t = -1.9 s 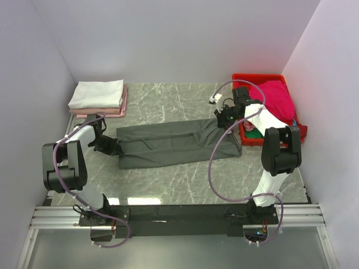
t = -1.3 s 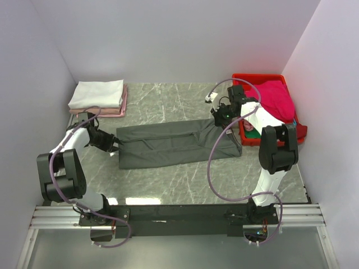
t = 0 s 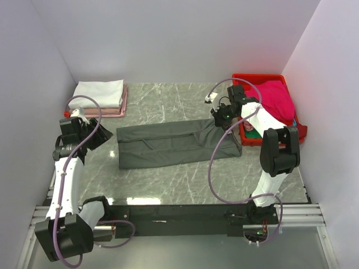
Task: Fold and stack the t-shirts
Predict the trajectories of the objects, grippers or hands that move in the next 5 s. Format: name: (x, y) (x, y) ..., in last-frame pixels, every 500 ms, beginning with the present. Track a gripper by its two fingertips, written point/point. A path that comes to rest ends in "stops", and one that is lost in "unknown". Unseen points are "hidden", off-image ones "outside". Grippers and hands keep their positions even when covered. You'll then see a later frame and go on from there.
robot's right gripper: (216, 125)/(216, 125) (216, 127)/(216, 127) (216, 133)/(216, 133) (217, 151)/(217, 151) (219, 164)/(219, 159) (210, 154)/(211, 150) (210, 155)/(212, 147) (210, 155)/(212, 148) (209, 151)/(211, 144) (209, 152)/(211, 145) (208, 149)/(209, 147)

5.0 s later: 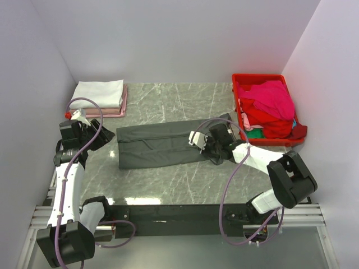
robot's right gripper: (208, 149)/(209, 147) (206, 145)/(207, 143) (209, 142)/(210, 140) (207, 146)/(209, 142) (206, 141)/(207, 140) (203, 137)/(204, 136) (200, 132)/(202, 130) (203, 140)/(204, 137) (216, 158)/(218, 156) (215, 159)/(215, 158) (215, 159)/(215, 159)

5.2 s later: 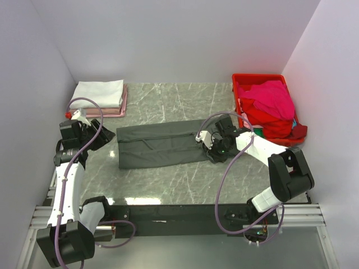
robot's left gripper: (106, 139)/(114, 134) (106, 139)/(114, 134) (106, 139)/(114, 134) (106, 139)/(114, 134) (106, 139)/(114, 134) (106, 139)/(114, 134) (106, 139)/(114, 134) (114, 142)/(120, 137) (113, 135)/(118, 131) (119, 136)/(119, 136) (117, 165)/(117, 165)
robot's right gripper: (215, 161)/(215, 160) (214, 166)/(215, 161) (214, 162)/(214, 162) (217, 150)/(217, 150) (219, 136)/(219, 136) (216, 126)/(216, 126) (216, 125)/(220, 120) (206, 120)/(212, 112) (201, 129)/(206, 121) stops

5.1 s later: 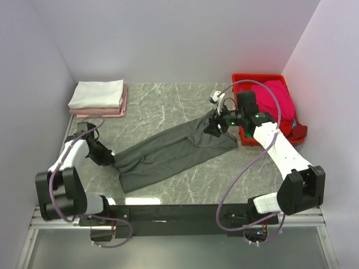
dark grey t-shirt: (174, 151) (173, 152) (173, 152) (173, 152) (172, 150) (165, 144) (161, 142) (160, 142) (158, 142) stops
robot's left gripper: (113, 163)/(114, 162) (102, 125)/(117, 116) (178, 111)/(184, 116) (187, 118)/(192, 122) (192, 125)/(192, 125) (166, 111)/(166, 111) (168, 113)/(168, 113) (164, 112)/(164, 112) (159, 110)/(159, 110) stops
robot's right gripper: (204, 131)/(209, 122) (207, 132)/(212, 123) (221, 130)/(228, 122) (224, 130)/(231, 123) (224, 130)/(231, 123) (220, 126)/(227, 122) (184, 98)/(193, 100) (191, 105)/(201, 105) (201, 110)/(211, 109) (197, 115)/(204, 116) (199, 117)/(200, 117)

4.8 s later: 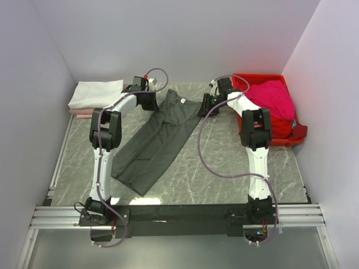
dark grey t-shirt: (157, 142) (156, 141) (156, 141) (156, 141) (156, 141) (156, 141) (158, 142) (164, 148) (173, 150) stops
robot's left gripper: (158, 110)/(158, 110) (157, 109)/(157, 109) (158, 108)/(158, 108) (140, 102)/(149, 101) (94, 109)/(109, 102) (87, 141)/(101, 128) (87, 145)/(100, 132) (104, 139)/(117, 131) (139, 118)/(150, 112) (148, 108)/(154, 106) (153, 101)/(157, 100)
robot's right gripper: (198, 116)/(202, 117) (200, 117)/(200, 117) (198, 115)/(200, 117) (199, 118)/(208, 118) (174, 175)/(168, 159) (152, 190)/(144, 177) (144, 182)/(144, 182) (174, 193)/(174, 193) (205, 187)/(197, 177) (205, 151)/(206, 139) (208, 148)/(211, 136)

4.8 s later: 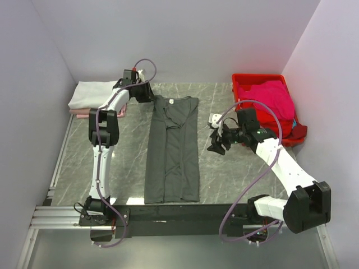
robot's left gripper: (151, 101)/(156, 100) (156, 101)/(157, 100) (156, 97)/(160, 95) (129, 73)/(144, 71) (150, 120)/(160, 133) (164, 181)/(163, 184) (158, 197)/(157, 202) (157, 192)/(155, 200) (158, 193)/(158, 193) (155, 193)/(155, 193) (155, 192)/(155, 192)
robot's right gripper: (207, 149)/(210, 137) (210, 146)/(213, 136) (210, 149)/(213, 139) (201, 169)/(200, 153) (193, 180)/(190, 163) (198, 178)/(196, 160) (200, 182)/(197, 165) (200, 183)/(197, 166) (198, 197)/(191, 182) (190, 201)/(184, 188) (193, 188)/(187, 172)

